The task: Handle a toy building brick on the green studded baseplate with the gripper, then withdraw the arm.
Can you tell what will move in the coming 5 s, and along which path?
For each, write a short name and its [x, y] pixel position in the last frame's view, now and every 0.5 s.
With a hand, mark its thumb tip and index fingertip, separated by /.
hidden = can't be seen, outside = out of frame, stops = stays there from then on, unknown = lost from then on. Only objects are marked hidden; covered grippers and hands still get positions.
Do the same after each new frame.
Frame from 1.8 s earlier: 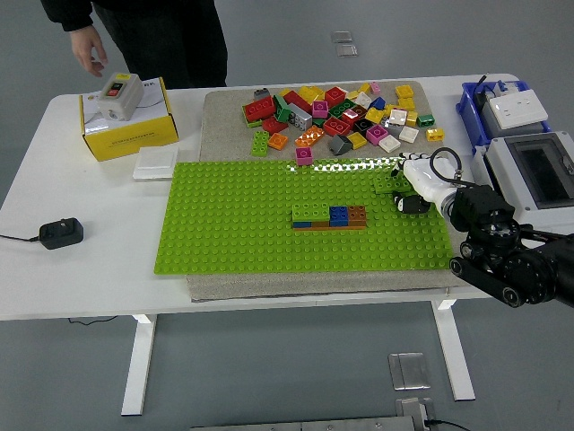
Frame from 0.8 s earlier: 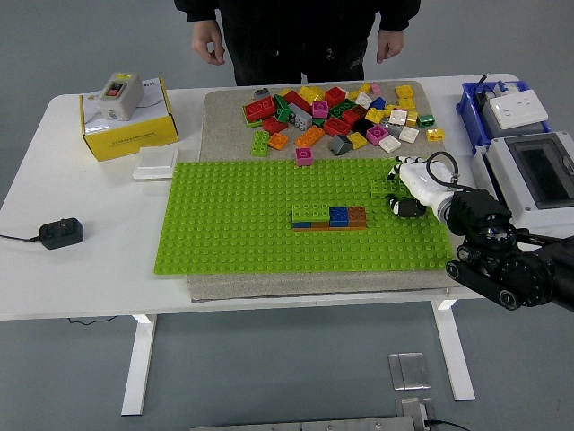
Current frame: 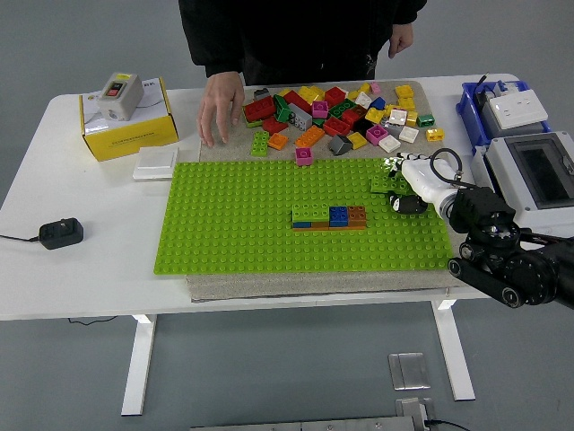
lime green toy brick: [389, 184] [390, 179] [360, 207] [352, 213] [350, 211] stops
white and black robot hand: [390, 192]/[390, 175] [392, 186]/[392, 168] [361, 215]/[360, 197] [353, 221]/[351, 202] [352, 219]/[349, 200] [349, 221]/[347, 201] stops
human hand on the left: [235, 122]/[226, 142] [233, 144]/[222, 163] [242, 177]/[227, 204] stops
human hand on the right: [391, 57]/[396, 52] [393, 55]/[398, 50] [387, 44]/[392, 40] stops

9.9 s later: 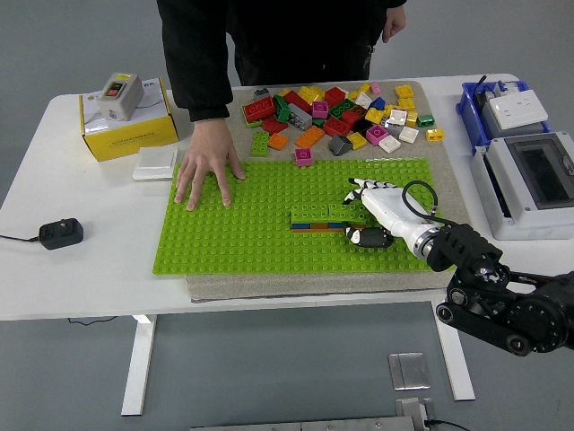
white and black robot hand: [344, 223]/[343, 203] [344, 222]/[343, 203] [343, 221]/[342, 201] [344, 221]/[342, 201] [344, 220]/[343, 200] [343, 217]/[342, 192] [346, 212]/[345, 179] [350, 216]/[351, 184] [346, 227]/[349, 202] [348, 225]/[352, 205] [348, 225]/[353, 206]
human hand on the left: [243, 178]/[227, 205] [243, 178]/[227, 205] [243, 178]/[227, 205] [243, 178]/[227, 205] [243, 178]/[227, 205] [243, 178]/[227, 205] [241, 166]/[224, 191] [230, 110]/[217, 123] [231, 46]/[228, 48] [236, 33]/[235, 36] [201, 37]/[199, 39]
human hand on the right: [385, 41]/[390, 38] [385, 41]/[390, 38] [385, 41]/[390, 38] [385, 41]/[390, 38] [385, 41]/[390, 38] [385, 42]/[390, 38] [385, 45]/[390, 40] [389, 57]/[394, 53] [400, 71]/[406, 69] [385, 65]/[392, 63] [353, 52]/[361, 50]

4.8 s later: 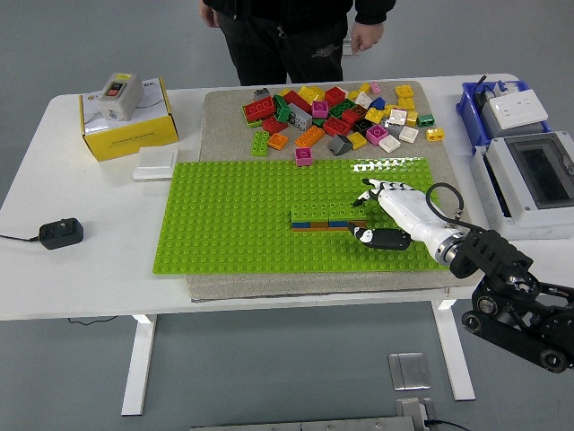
white and black robot hand: [349, 224]/[353, 205] [346, 227]/[351, 207] [345, 230]/[351, 210] [345, 233]/[350, 211] [344, 234]/[348, 212] [343, 234]/[347, 212] [342, 218]/[346, 199] [352, 191]/[356, 173] [387, 156]/[391, 141] [435, 152]/[439, 141] [479, 124]/[483, 109]
human hand on the left: [217, 25]/[212, 27] [177, 54]/[180, 58] outside outside outside outside outside outside outside outside outside

